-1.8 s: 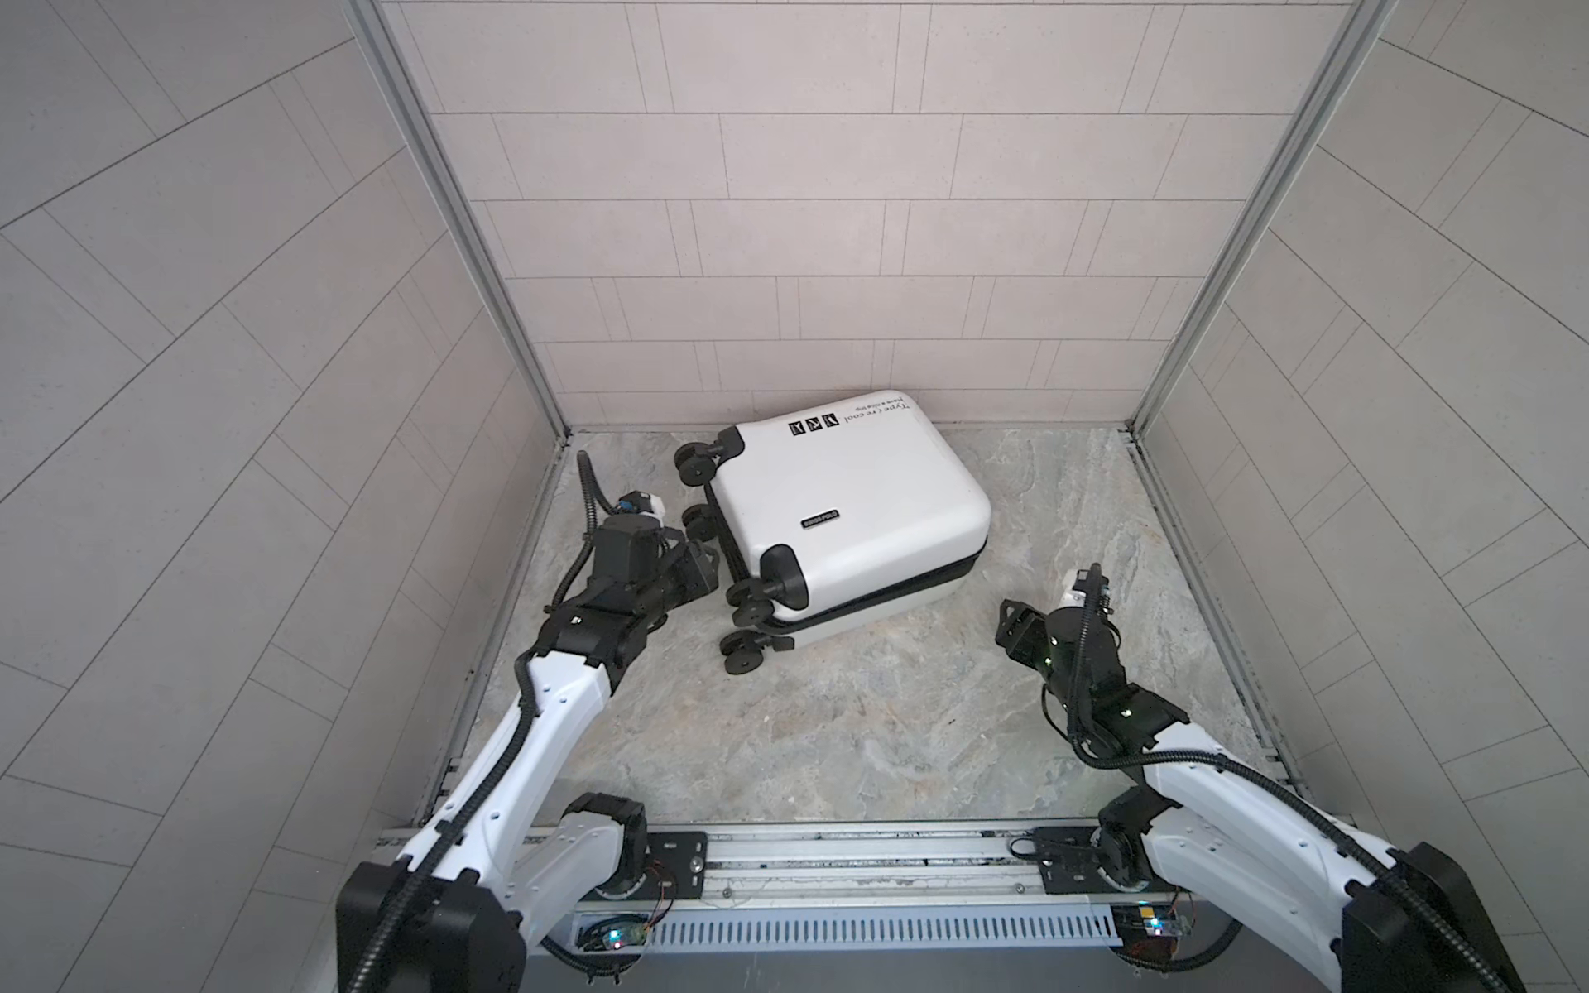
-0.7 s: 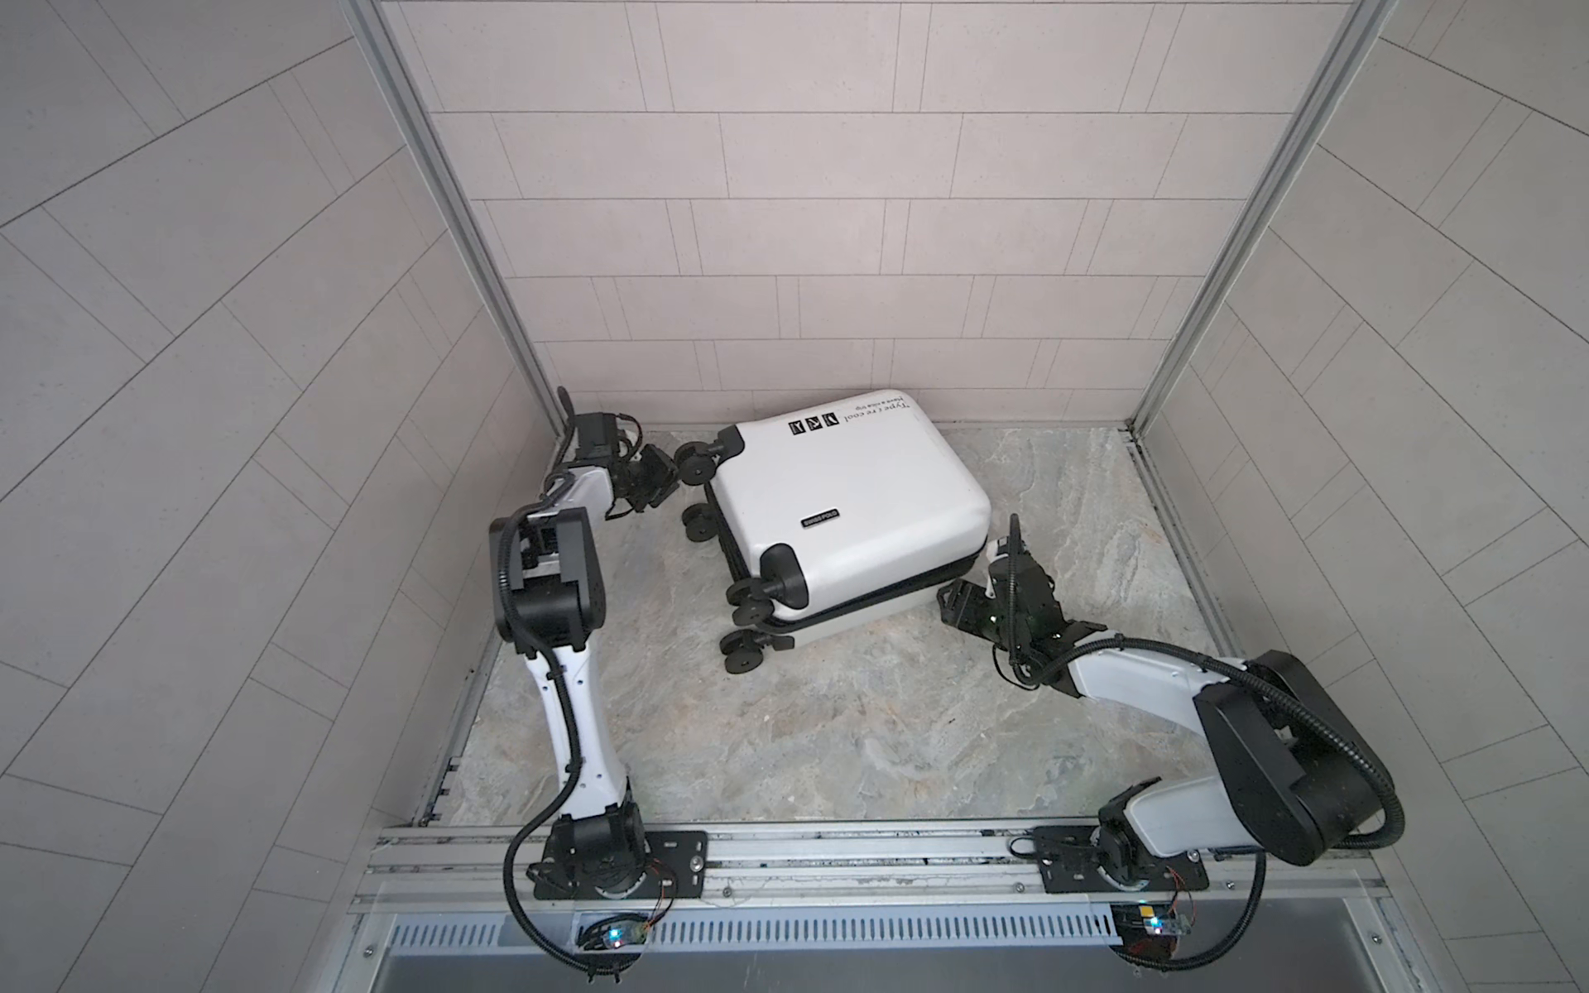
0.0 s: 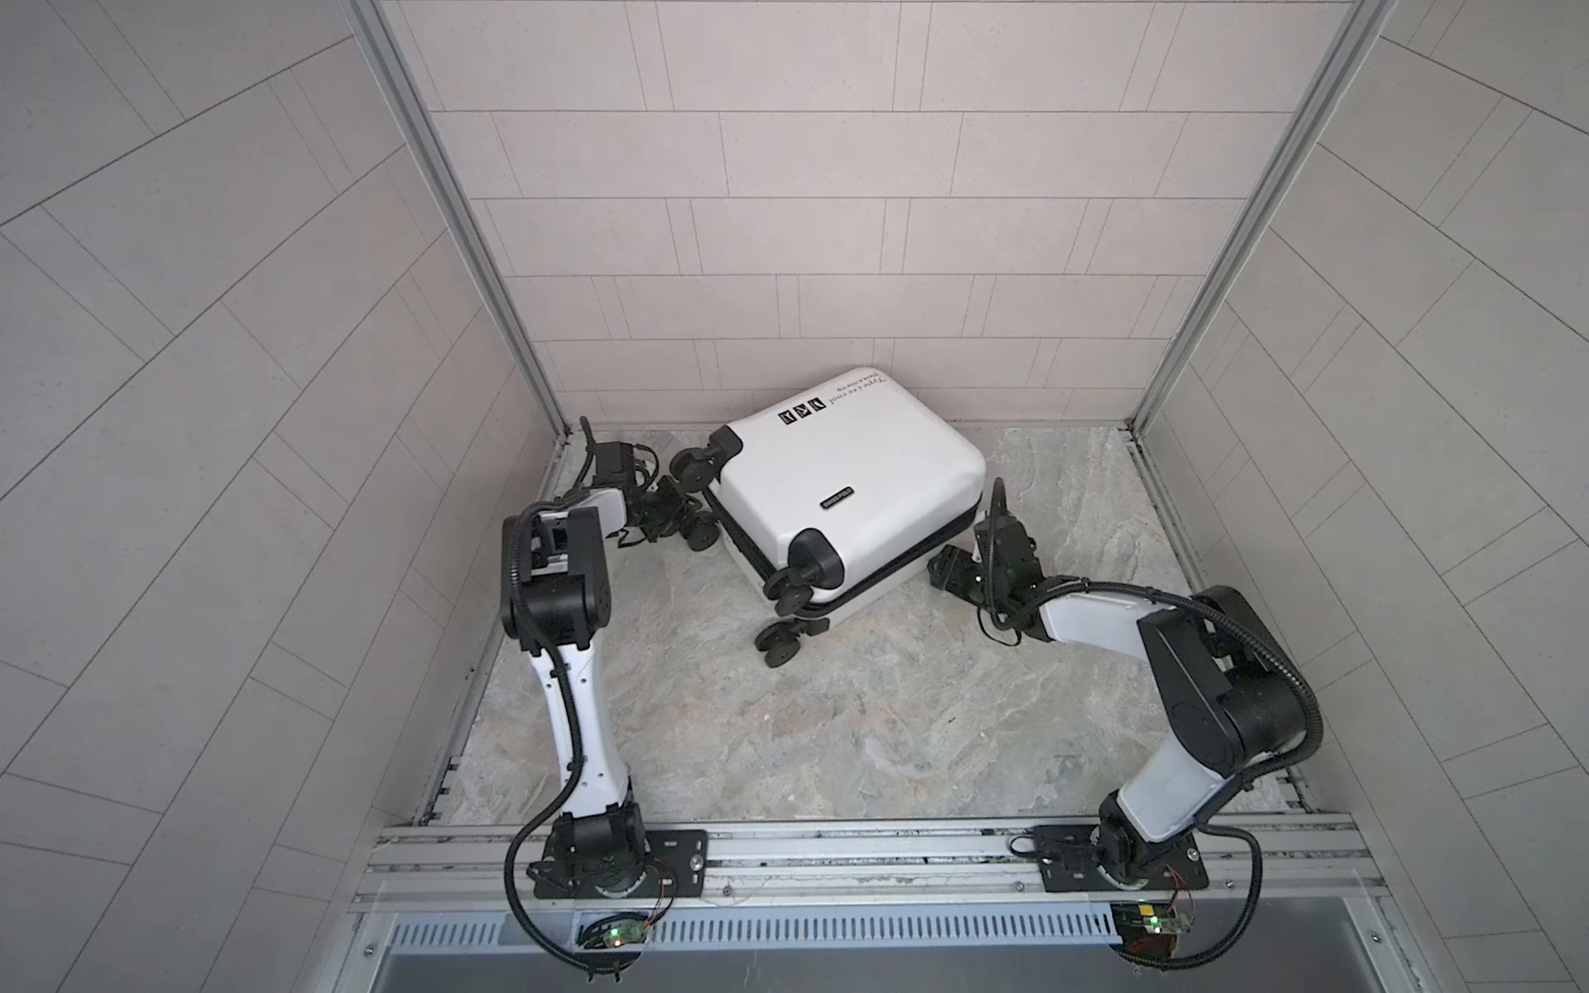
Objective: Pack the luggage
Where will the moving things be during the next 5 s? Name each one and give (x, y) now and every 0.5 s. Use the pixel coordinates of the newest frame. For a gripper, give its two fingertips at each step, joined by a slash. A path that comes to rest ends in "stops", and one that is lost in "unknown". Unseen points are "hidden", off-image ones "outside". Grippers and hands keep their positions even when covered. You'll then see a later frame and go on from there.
white wheeled suitcase: (842, 499) (854, 487) (881, 484) (888, 486) (891, 487) (891, 487) (891, 487) (894, 488) stops
left gripper: (695, 504)/(698, 514) (742, 559)/(742, 571) (787, 576)/(787, 588) (767, 574)/(772, 585) (748, 557)/(757, 565) (757, 545)/(765, 554) (768, 536)/(775, 546) (787, 545)/(791, 555) (805, 555)/(807, 565) (785, 552)/(791, 562) (760, 554)/(767, 562)
right gripper: (929, 568)/(936, 559) (956, 519)/(961, 509) (986, 479)/(991, 469) (1009, 484)/(1015, 472) (993, 515)/(999, 501) (972, 551)/(975, 534) (973, 550)/(975, 533) (984, 547)/(987, 530) (1000, 550)/(1002, 534) (984, 559)/(988, 543) (897, 582)/(897, 563)

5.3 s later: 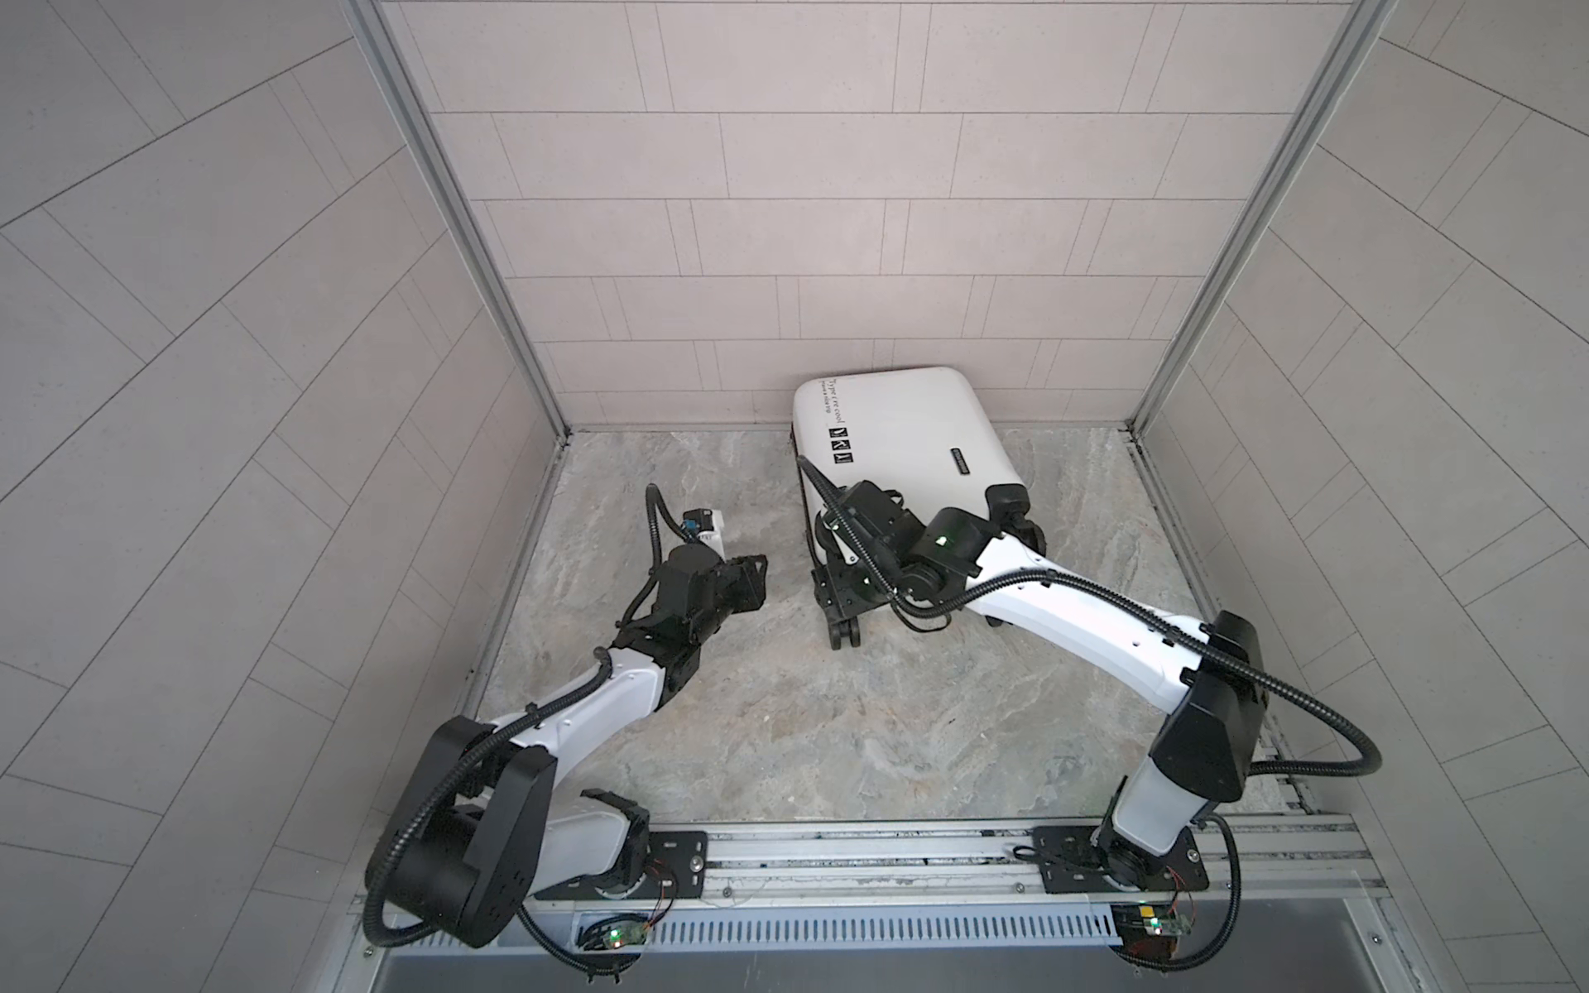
left gripper: (757, 564)/(765, 568) (748, 554)/(767, 555) (726, 523)/(773, 523) (764, 536)/(808, 545) (817, 561)/(849, 581) (825, 557)/(853, 575) (834, 553)/(857, 569) (843, 553)/(861, 567) (852, 559)/(866, 568) (860, 562)/(867, 568) (865, 569)/(870, 572)
right gripper: (822, 603)/(817, 581) (820, 595)/(812, 565) (830, 589)/(823, 559) (860, 596)/(850, 567) (896, 606)/(881, 578) (906, 610)/(889, 581) stops

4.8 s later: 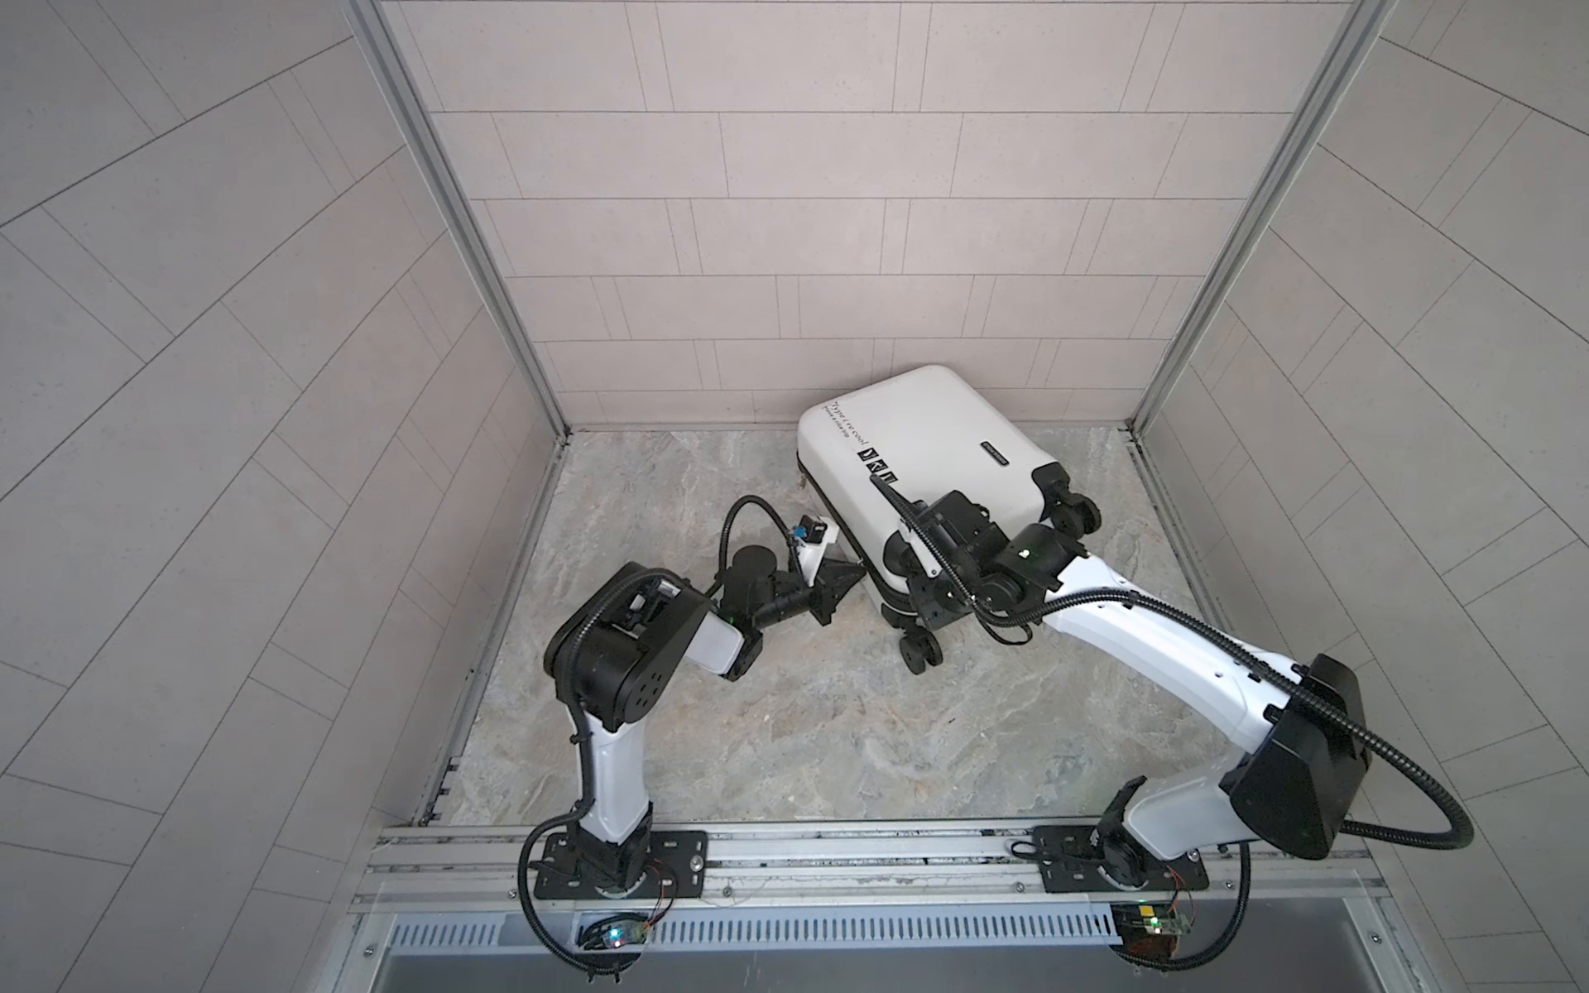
left gripper: (864, 566)/(869, 568) (867, 574)/(872, 576) (874, 585)/(878, 588) (885, 601)/(890, 606) (893, 608)/(898, 613) (904, 613)/(909, 618) (915, 620)/(920, 625) (903, 621)/(919, 642) (874, 621)/(893, 644) (849, 610)/(867, 622) (856, 600)/(868, 608)
right gripper: (921, 616)/(901, 586) (913, 608)/(895, 580) (907, 603)/(891, 576) (904, 603)/(889, 576) (902, 605)/(887, 578) (914, 603)/(904, 576) (929, 605)/(919, 578) (914, 607)/(904, 580) (881, 600)/(871, 573) (865, 586)/(859, 559) (891, 581)/(886, 554)

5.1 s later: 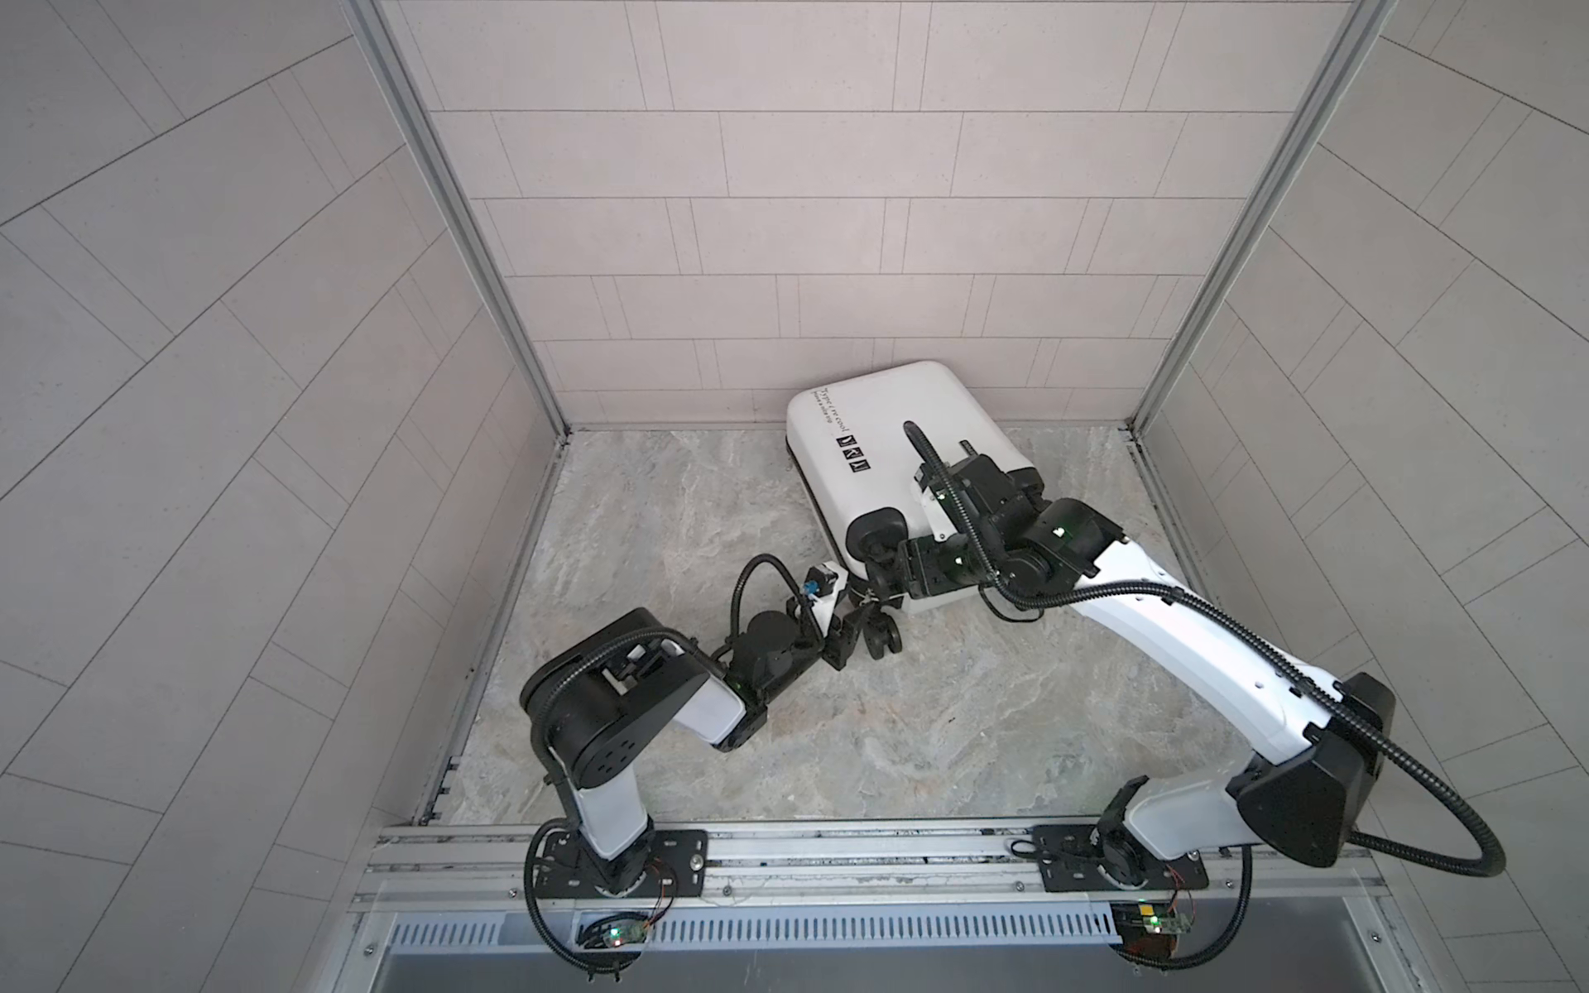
right gripper: (899, 581)/(894, 554) (900, 584)/(895, 557) (900, 584)/(895, 557) (896, 581)/(891, 555) (893, 577)/(888, 552) (891, 575)/(886, 549) (891, 573)/(886, 546) (884, 563)/(879, 538) (876, 559)/(871, 534) (866, 552)/(861, 527) (839, 544)/(834, 519)

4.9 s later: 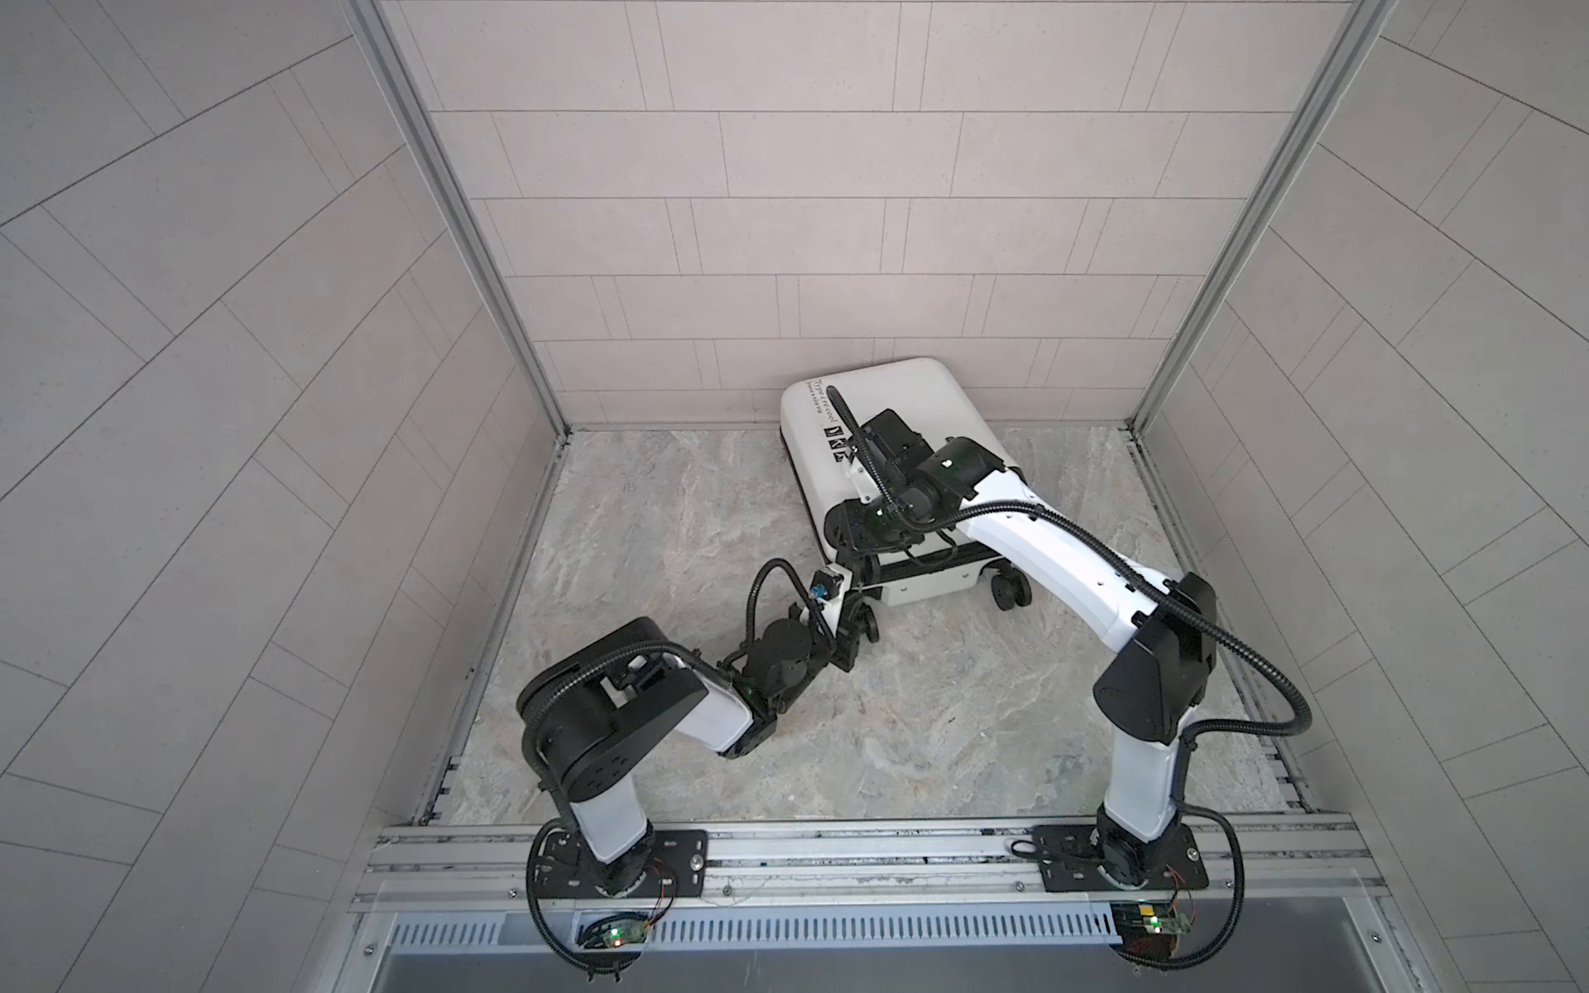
left gripper: (857, 588)/(864, 593) (852, 586)/(859, 591) (889, 584)/(896, 589) (918, 581)/(926, 586) (918, 605)/(949, 624) (886, 599)/(934, 615) (827, 580)/(883, 587) (735, 572)/(802, 579) (680, 558)/(784, 558) (767, 556)/(832, 569) (795, 553)/(845, 568)
right gripper: (844, 546)/(839, 521) (817, 536)/(814, 511) (806, 534)/(804, 509) (802, 534)/(800, 509) (794, 536)/(792, 505) (828, 504)/(829, 472) (902, 506)/(907, 476) (960, 549)/(965, 523) (961, 578)/(965, 554) (948, 599)/(951, 578) (935, 598)/(938, 581)

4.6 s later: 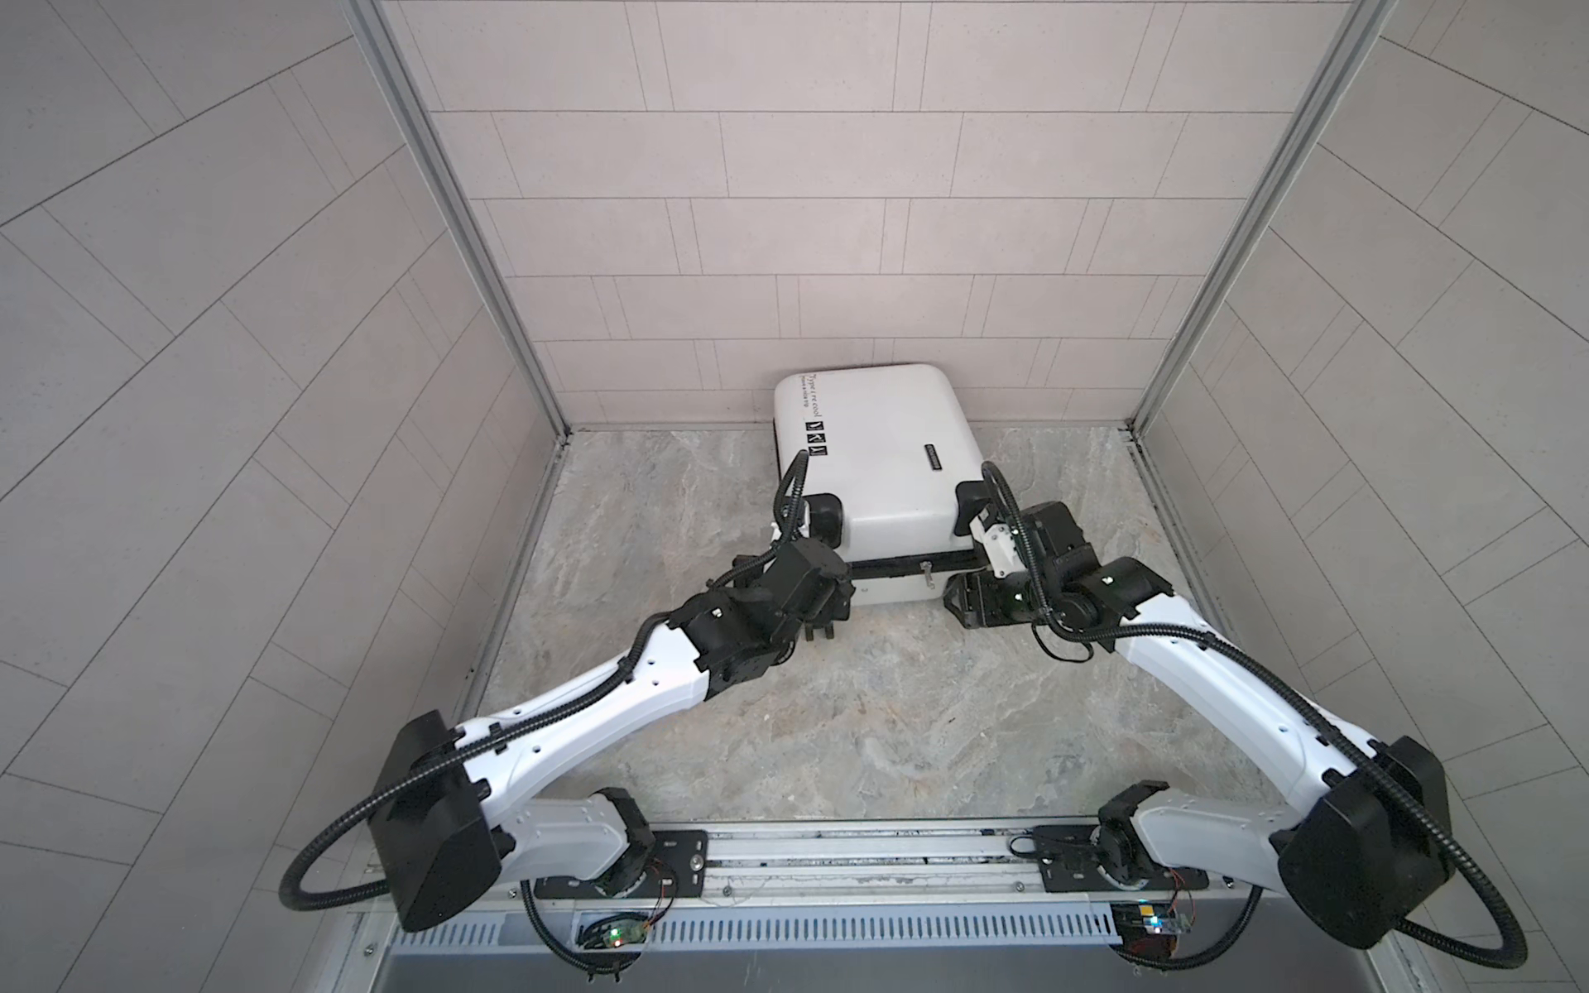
left gripper: (785, 556)/(842, 571) (797, 552)/(846, 567) (809, 548)/(850, 563) stops
right gripper: (946, 603)/(948, 583) (932, 597)/(935, 580) (919, 591)/(922, 577) (915, 585)/(917, 573) (916, 578)/(919, 569) (918, 572)/(921, 564) (918, 572)/(920, 564) (916, 573)/(919, 566) (916, 571)/(919, 564) (919, 586)/(924, 568) (939, 603)/(954, 585)

